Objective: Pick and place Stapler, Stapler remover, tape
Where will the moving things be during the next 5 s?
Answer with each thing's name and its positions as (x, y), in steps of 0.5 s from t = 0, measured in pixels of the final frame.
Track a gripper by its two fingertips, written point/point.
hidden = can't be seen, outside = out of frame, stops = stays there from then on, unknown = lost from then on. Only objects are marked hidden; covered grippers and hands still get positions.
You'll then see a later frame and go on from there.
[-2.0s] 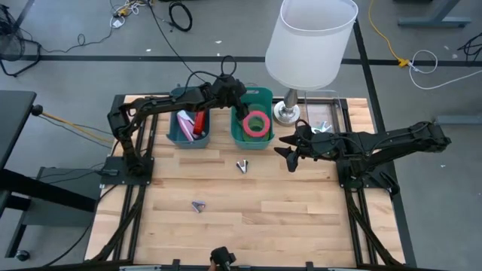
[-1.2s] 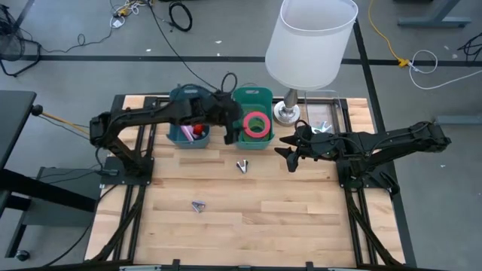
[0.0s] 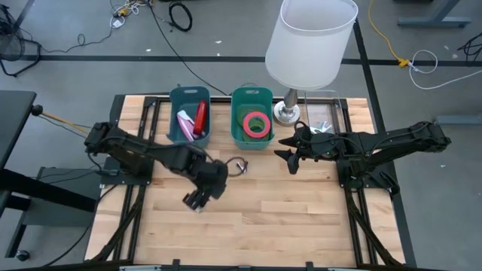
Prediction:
robot's left gripper: (220, 187)/(210, 200) (206, 208)/(195, 221) (196, 202)/(188, 215) (198, 198)/(190, 211) (204, 197)/(197, 210) (205, 200)/(197, 213) (203, 202)/(198, 211) (204, 204)/(200, 210) (221, 197)/(219, 203) (246, 174)/(245, 180) (267, 140)/(267, 147)
robot's right gripper: (274, 151)/(279, 142) (274, 152)/(278, 142) (273, 155)/(277, 145) (273, 155)/(277, 145) (274, 155)/(277, 144) (274, 155)/(277, 144) (274, 155)/(277, 144) (274, 155)/(277, 144) (271, 150)/(275, 138) (280, 143)/(283, 131) (284, 141)/(286, 129)

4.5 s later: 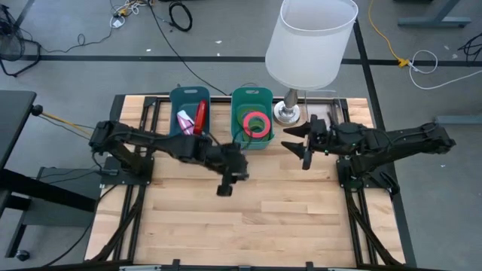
purple staple remover: hidden hidden (276, 132) (278, 133) (280, 133) (281, 134) (282, 135) (284, 134) (289, 132) (300, 126) (310, 119)
robot's left gripper: (246, 174)/(245, 180) (267, 140)/(267, 147) (274, 125)/(274, 132) (281, 129)/(281, 136) (282, 133)/(282, 140) (282, 133)/(282, 139) (282, 133)/(282, 139) (281, 125)/(280, 139) (266, 118)/(266, 133) (259, 114)/(260, 127) (258, 114)/(260, 126)
robot's right gripper: (280, 143)/(283, 131) (284, 141)/(286, 129) (283, 142)/(286, 130) (274, 144)/(277, 132) (274, 143)/(276, 130) (274, 141)/(276, 133) (274, 139)/(275, 134) (275, 139)/(276, 134) (282, 136)/(284, 131) (291, 131)/(294, 127) (309, 119)/(313, 117)

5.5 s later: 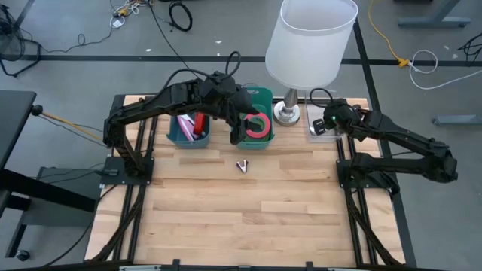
robot's left gripper: (258, 114)/(260, 126) (259, 114)/(260, 126) (259, 114)/(260, 126) (259, 114)/(260, 126) (259, 114)/(260, 126) (259, 118)/(260, 130) (256, 142)/(252, 155) (254, 163)/(249, 174) (252, 166)/(246, 175) (247, 166)/(241, 175) (244, 162)/(240, 169)
robot's right gripper: (324, 116)/(329, 114) (329, 113)/(334, 111) (328, 114)/(333, 112) (328, 117)/(333, 116) (324, 118)/(335, 115) (314, 116)/(327, 112) (306, 117)/(315, 110) (302, 123)/(307, 112) (302, 127)/(305, 117) stops

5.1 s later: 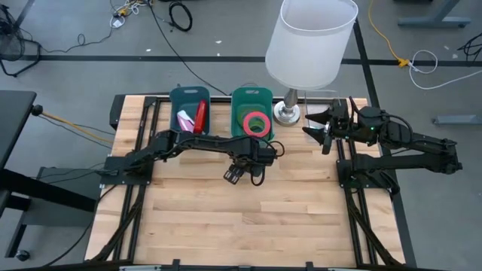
robot's left gripper: (244, 163)/(239, 169) (244, 163)/(239, 169) (244, 163)/(241, 170) (242, 166)/(238, 171) (239, 164)/(236, 168) (238, 164)/(235, 167) (237, 165)/(236, 166) (235, 166)/(235, 167) (245, 164)/(245, 164) (262, 161)/(262, 161) (278, 155)/(278, 155)

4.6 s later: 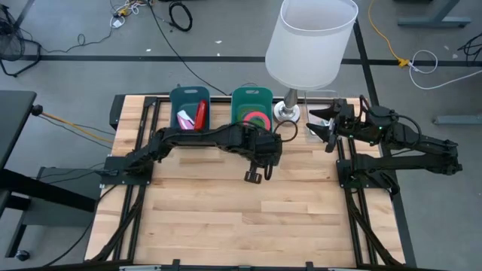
robot's left gripper: (266, 161)/(266, 161) (281, 151)/(281, 151) (292, 128)/(292, 128) (293, 131)/(293, 131) (293, 131)/(293, 131) (293, 131)/(293, 131) (293, 130)/(293, 130) (293, 127)/(294, 134) (277, 123)/(278, 135) (271, 120)/(272, 129) (271, 120)/(272, 129)
robot's right gripper: (305, 124)/(308, 112) (307, 127)/(310, 115) (303, 128)/(305, 116) (299, 127)/(301, 116) (299, 125)/(301, 118) (300, 124)/(300, 119) (300, 124)/(300, 124) (300, 123)/(300, 123) (301, 125)/(301, 125) (304, 129)/(304, 129) (319, 125)/(319, 125)

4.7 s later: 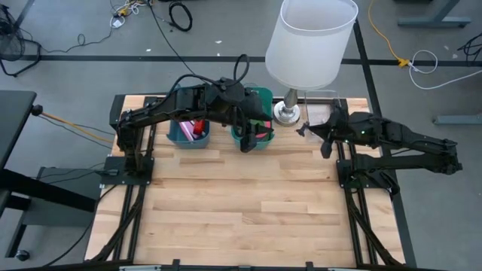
robot's left gripper: (271, 120)/(272, 129) (271, 120)/(272, 130) (271, 120)/(272, 130) (271, 120)/(272, 130) (271, 120)/(272, 130) (271, 120)/(272, 129) (271, 124)/(273, 132) (274, 151)/(274, 152) (258, 157)/(257, 158) (260, 152)/(260, 152) (275, 150)/(275, 150)
robot's right gripper: (307, 129)/(307, 129) (326, 121)/(326, 121) (335, 119)/(335, 119) (337, 119)/(338, 119) (333, 121)/(339, 118) (318, 121)/(324, 117) (300, 126)/(301, 124) (289, 133)/(289, 133) (288, 142)/(288, 142) stops

